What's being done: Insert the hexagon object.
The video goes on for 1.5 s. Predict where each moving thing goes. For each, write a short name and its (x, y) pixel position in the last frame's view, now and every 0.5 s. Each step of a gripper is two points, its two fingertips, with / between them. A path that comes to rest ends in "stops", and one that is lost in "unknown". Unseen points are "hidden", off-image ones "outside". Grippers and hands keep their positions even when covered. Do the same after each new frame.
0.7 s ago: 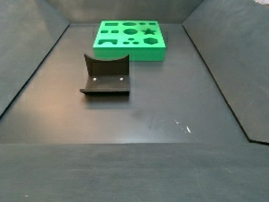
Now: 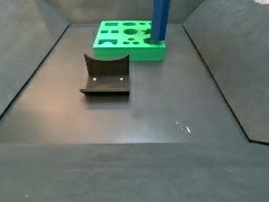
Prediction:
blue hexagonal peg: (160, 12) (156, 17) (152, 24) (153, 30)
robot gripper: outside (148, 5)/(166, 5) (144, 13)/(163, 13) (145, 20)/(163, 20)

